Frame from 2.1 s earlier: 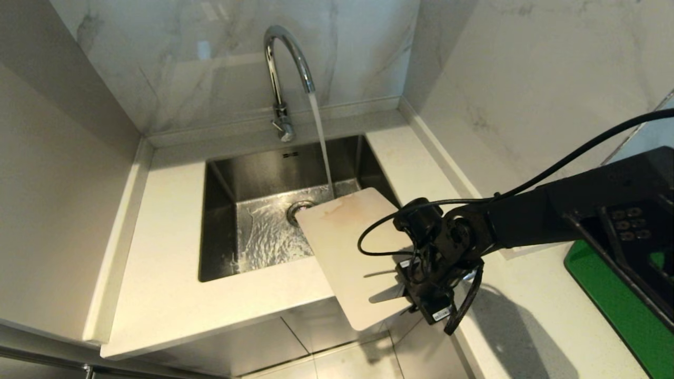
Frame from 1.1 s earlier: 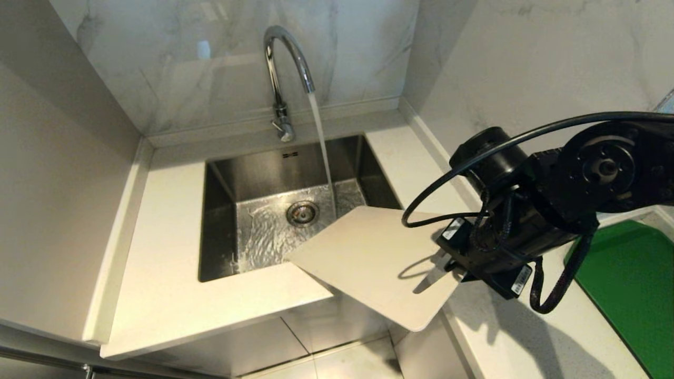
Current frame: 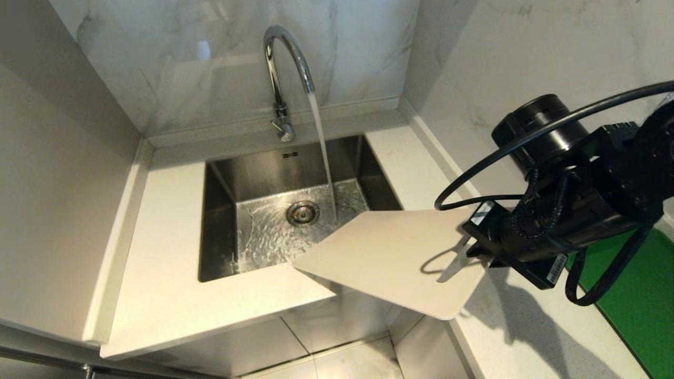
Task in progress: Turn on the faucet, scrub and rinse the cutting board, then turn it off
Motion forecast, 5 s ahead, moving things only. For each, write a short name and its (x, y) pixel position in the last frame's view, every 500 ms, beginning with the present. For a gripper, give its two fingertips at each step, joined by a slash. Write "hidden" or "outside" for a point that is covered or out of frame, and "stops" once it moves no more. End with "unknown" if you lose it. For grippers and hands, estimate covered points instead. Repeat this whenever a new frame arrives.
beige cutting board: (405, 259) (415, 251) (414, 229) (410, 214) (424, 183) (423, 178) (425, 179) (427, 179) stops
robot's right gripper: (474, 253)/(482, 259) (481, 237)/(489, 243) (480, 200)/(485, 204) (470, 168)/(473, 172) (475, 137)/(478, 141) (475, 130)/(477, 134) (479, 130)/(482, 134) stops

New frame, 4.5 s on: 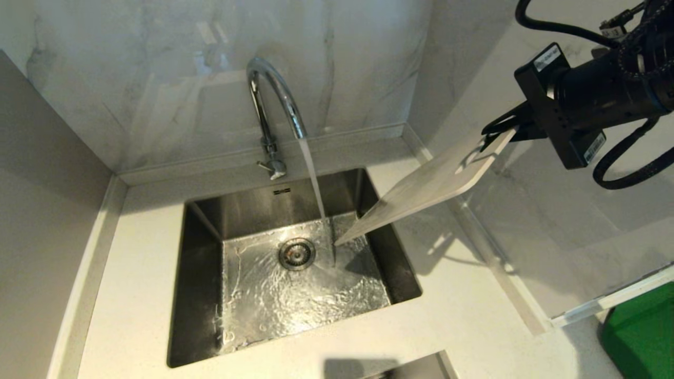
beige cutting board: (433, 181) (431, 181) (435, 178) (408, 175) (380, 182) (359, 186) (346, 193) (354, 193) (378, 196) (406, 200) (438, 218)
robot's right gripper: (486, 131)/(488, 135) (485, 130)/(487, 134) (488, 128)/(491, 132) (461, 126)/(464, 131) (428, 139)/(430, 142) (400, 148)/(402, 151) (383, 162)/(385, 165) (391, 155)/(393, 159) (424, 143)/(426, 148) (464, 144)/(466, 150) (481, 157)/(484, 162)

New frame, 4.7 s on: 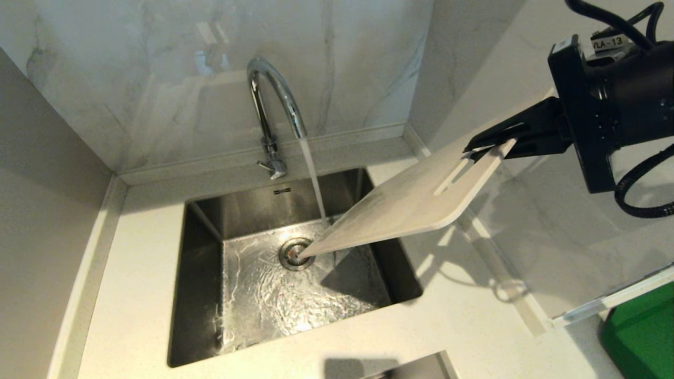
beige cutting board: (419, 198) (455, 235) (465, 245) (437, 208) (432, 210) (434, 213) (442, 207) (445, 204) (447, 201) (445, 197) (443, 193)
yellow and green sponge: hidden hidden hidden hidden hidden (76, 280) (212, 210) (292, 190) (361, 179) (343, 214) (325, 250)
robot's left gripper: outside outside outside outside outside (94, 278)/(95, 279) (230, 209)/(231, 209) (340, 167)/(341, 167) (371, 179)/(372, 179) (369, 221)/(370, 221) (334, 257)/(335, 257)
robot's right gripper: (471, 145)/(473, 150) (495, 188)/(499, 193) (499, 197)/(503, 200) (476, 149)/(480, 152) (469, 147)/(473, 150) (473, 143)/(476, 147) (485, 133)/(488, 138) (478, 126)/(481, 131) (480, 119)/(483, 124) (476, 109)/(479, 116) (472, 110)/(475, 117)

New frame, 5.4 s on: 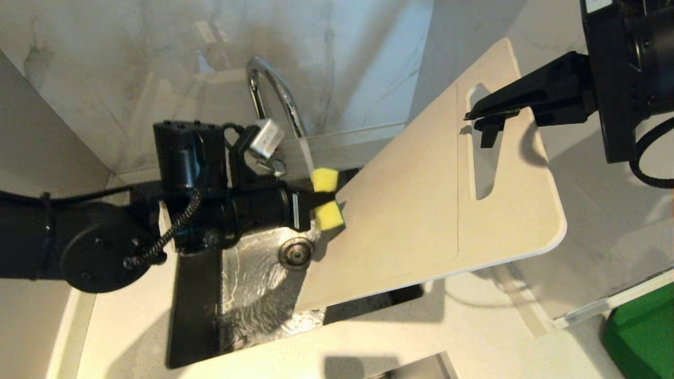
beige cutting board: (438, 191) (441, 192) (458, 191) (468, 193) (464, 194) (462, 198) (474, 215) (482, 226) (423, 191) (371, 183) (345, 180)
yellow and green sponge: (326, 199) (357, 112) (393, 139) (379, 180) (342, 223) (307, 236) (283, 220) (258, 189) (207, 131) (178, 95) (170, 92)
robot's left gripper: (336, 198)/(337, 198) (367, 112)/(368, 112) (406, 139)/(408, 139) (395, 177)/(397, 177) (351, 227)/(352, 227) (313, 237)/(314, 238) (289, 218)/(290, 218) (271, 191)/(272, 191) (217, 129)/(218, 129) (190, 93)/(191, 92) (186, 95)/(187, 94)
robot's right gripper: (473, 112)/(477, 118) (478, 108)/(481, 115) (486, 101)/(489, 109) (486, 98)/(490, 107) (488, 97)/(491, 106) (487, 100)/(491, 109) (491, 120)/(495, 128) (515, 148)/(520, 155) (451, 126)/(455, 131) (400, 113)/(402, 118) (376, 119)/(378, 123)

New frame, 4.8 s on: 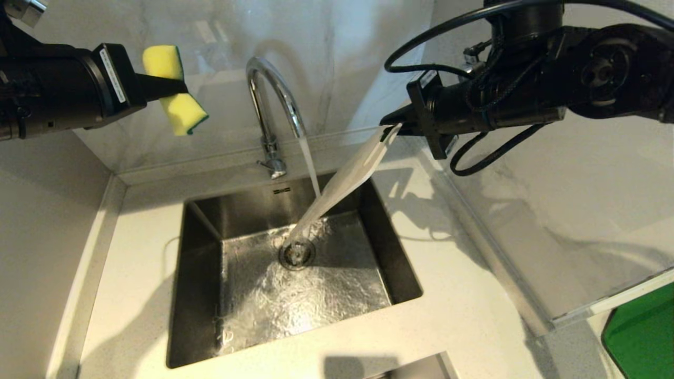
beige cutting board: (347, 180) (343, 179) (346, 179) (397, 186) (448, 194) (452, 192) (456, 213) (476, 233) (445, 239) (444, 266) (449, 297)
yellow and green sponge: (174, 89) (164, 95) (155, 100) (153, 106) (152, 113) (144, 114) (138, 110) (137, 112) (137, 115) (140, 122) (143, 130)
robot's left gripper: (189, 93)/(190, 92) (177, 96)/(178, 96) (173, 107)/(174, 106) (171, 111)/(172, 111) (169, 115)/(171, 114) (162, 119)/(163, 119) (157, 113)/(158, 113) (155, 115)/(157, 115) (156, 118)/(157, 118) (158, 124)/(159, 124) (162, 134)/(164, 134)
robot's right gripper: (383, 120)/(386, 125) (370, 124)/(373, 128) (383, 117)/(385, 122) (434, 111)/(437, 119) (481, 111)/(485, 120) (491, 106)/(495, 115) (487, 137)/(491, 144) (506, 166)/(511, 172) (479, 172)/(484, 178) (482, 228)/(486, 231) (522, 261)/(527, 263)

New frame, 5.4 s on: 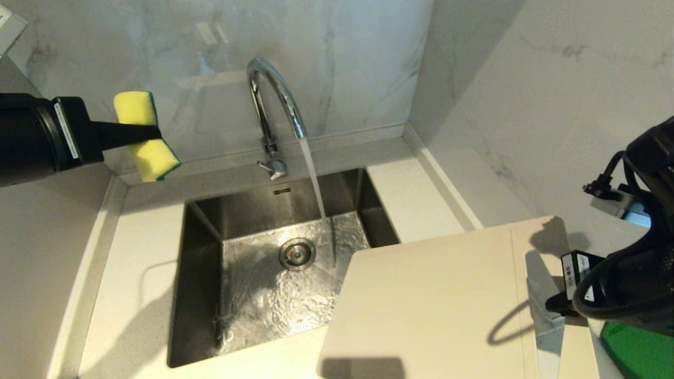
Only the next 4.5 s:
beige cutting board: (453, 321) (435, 335) (418, 349) (404, 354) (391, 351) (378, 342) (370, 335) stops
yellow and green sponge: (145, 136) (144, 143) (143, 150) (143, 156) (145, 161) (148, 168) (148, 173) (144, 173) (142, 169) (141, 168)
robot's left gripper: (163, 138)/(164, 137) (162, 144)/(163, 144) (160, 152)/(161, 152) (160, 155)/(162, 155) (162, 160)/(163, 160) (164, 167)/(166, 167) (164, 178)/(165, 177) (160, 173)/(161, 173) (159, 169)/(161, 169) (158, 166)/(159, 166)
robot's right gripper: (555, 302)/(563, 304) (565, 338)/(574, 339) (533, 340)/(541, 340) (508, 332)/(516, 333) (491, 332)/(498, 332) (479, 329)/(490, 331) (463, 322)/(503, 326) (472, 300)/(522, 306) (541, 284)/(544, 284) (637, 256)/(639, 257)

